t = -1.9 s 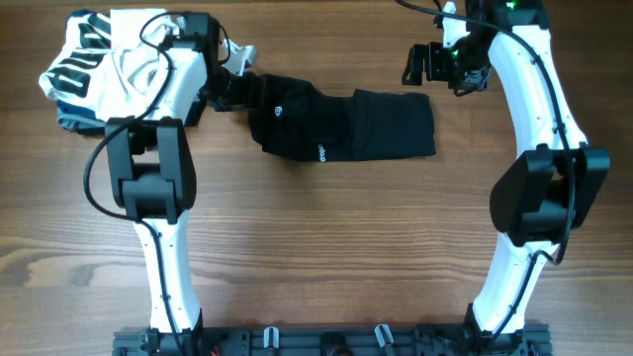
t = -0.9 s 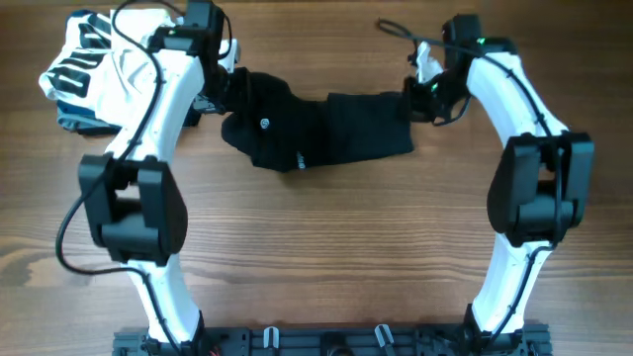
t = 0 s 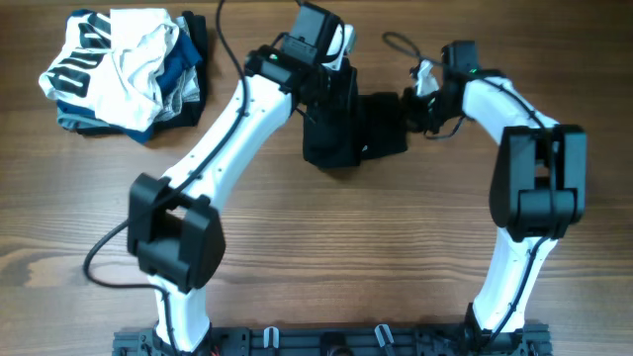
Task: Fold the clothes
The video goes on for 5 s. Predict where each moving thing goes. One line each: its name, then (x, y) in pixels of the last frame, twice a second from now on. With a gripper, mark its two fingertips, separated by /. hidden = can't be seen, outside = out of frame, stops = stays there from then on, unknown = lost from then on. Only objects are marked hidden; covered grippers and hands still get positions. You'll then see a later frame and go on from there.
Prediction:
black garment: (351, 123) (356, 128) (355, 128) (354, 128) (354, 128) (354, 128) (327, 129) (310, 131) (314, 131) (320, 130) (305, 127)
robot's left gripper: (348, 90)/(348, 90) (378, 98)/(415, 109) (344, 58)/(392, 66) (258, 69)/(308, 68) (258, 70)/(308, 69) (265, 73)/(315, 74) (218, 72)/(267, 69) (208, 73)/(257, 73) (317, 123)/(364, 135) (326, 138)/(369, 146) (326, 135)/(328, 136)
robot's right gripper: (386, 124)/(386, 124) (484, 28)/(488, 31) (471, 47)/(489, 60) (383, 136)/(402, 142) (404, 108)/(405, 108) (406, 119)/(428, 127) (356, 136)/(382, 140) (354, 134)/(386, 141) (442, 97)/(476, 118) stops

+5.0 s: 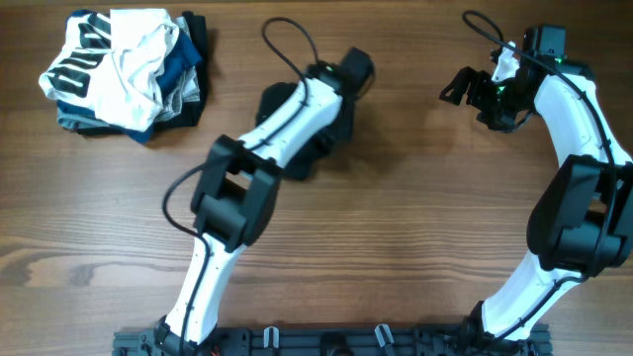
black garment: (305, 127) hidden hidden (77, 28) (127, 51) stops
robot's left gripper: (326, 135)/(328, 136) (188, 5)/(191, 5) outside (97, 20)/(99, 21) (146, 70)/(192, 76) outside (107, 41)/(152, 30) (112, 53)/(157, 42) outside stops
robot's right gripper: (443, 97)/(477, 117) (443, 96)/(477, 116) (429, 98)/(464, 116) (429, 95)/(463, 114) (429, 95)/(463, 114) (429, 95)/(463, 113) (429, 96)/(463, 114) (432, 90)/(469, 106) outside outside (487, 94)/(556, 83)

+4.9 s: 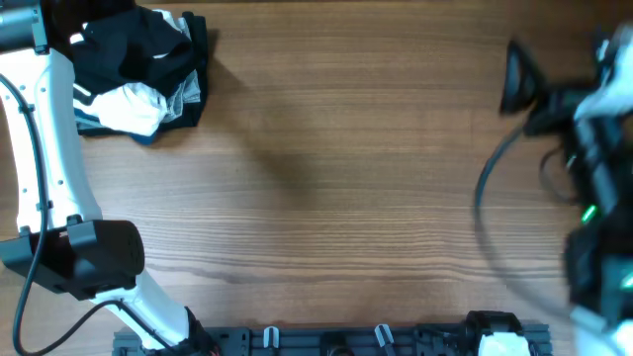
robot's left gripper: outside outside outside outside outside (134, 84)/(196, 100) (169, 178)/(225, 194) (160, 185)/(216, 193) stops
robot's right gripper: (509, 48)/(585, 39) (449, 178)/(506, 166) (438, 190)/(490, 177) stops

